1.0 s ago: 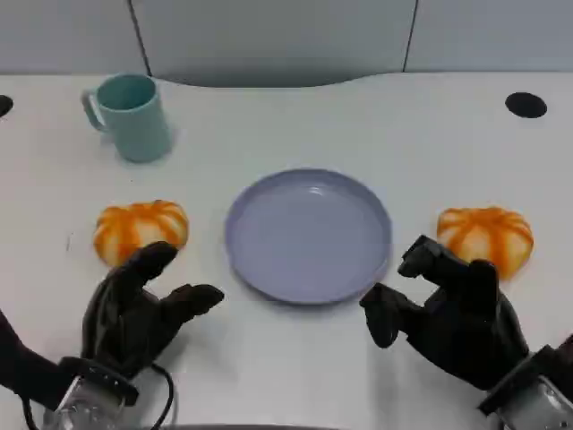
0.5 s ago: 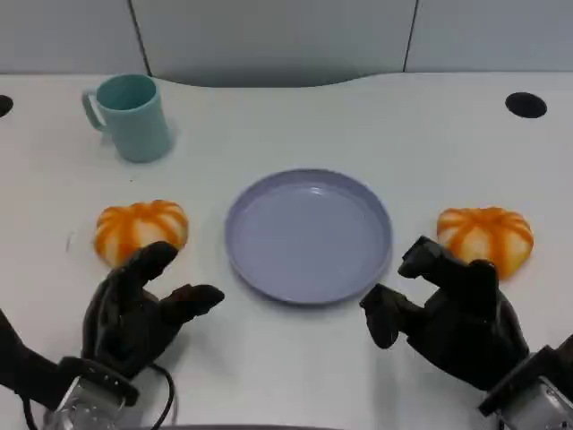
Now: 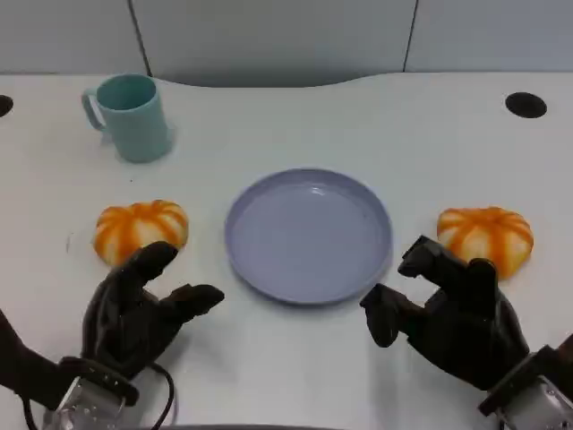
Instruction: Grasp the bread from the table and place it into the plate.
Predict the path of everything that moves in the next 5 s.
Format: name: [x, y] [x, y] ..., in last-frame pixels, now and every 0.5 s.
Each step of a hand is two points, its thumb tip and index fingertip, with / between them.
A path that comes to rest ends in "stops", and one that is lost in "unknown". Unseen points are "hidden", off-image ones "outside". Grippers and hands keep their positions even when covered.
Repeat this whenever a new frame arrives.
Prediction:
orange striped bread: [141, 233] [141, 233] [141, 233] [141, 233] [141, 233] [143, 234] [144, 234] [176, 229] [253, 214] [331, 199] [361, 195]
left robot hand: [221, 295]/[175, 248] [200, 268]/[175, 224] [178, 239]/[171, 178] [174, 230]/[146, 153] [168, 232]/[138, 165] [164, 239]/[142, 184] [160, 247]/[145, 202] [178, 241]/[171, 203] [229, 215]/[231, 176] [280, 189]/[292, 149] [279, 191]/[281, 148]
right robot hand: [383, 342]/[403, 271] [380, 330]/[401, 261] [379, 325]/[403, 258] [386, 328]/[411, 261] [393, 335]/[417, 267] [398, 336]/[422, 268] [402, 338]/[427, 269] [401, 335]/[427, 266] [392, 324]/[419, 256] [383, 314]/[410, 246] [377, 310]/[403, 241]

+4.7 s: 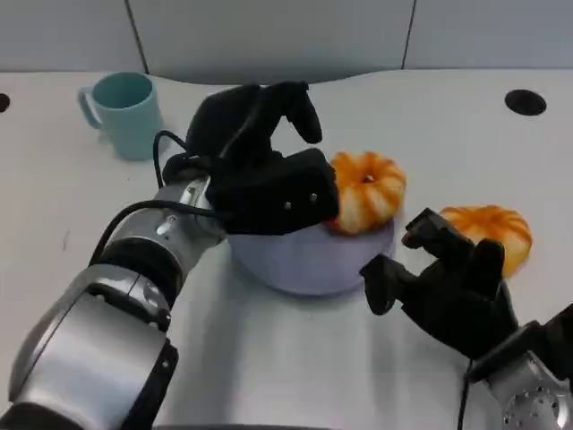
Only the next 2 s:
left robot hand: [300, 179]/[316, 139] [265, 198]/[258, 155] [230, 217]/[200, 171] [203, 234]/[154, 186] [209, 245]/[158, 197]
right robot hand: [380, 310]/[406, 242] [375, 309]/[401, 240] [370, 309]/[396, 239] [368, 310]/[394, 239] [377, 317]/[401, 246]

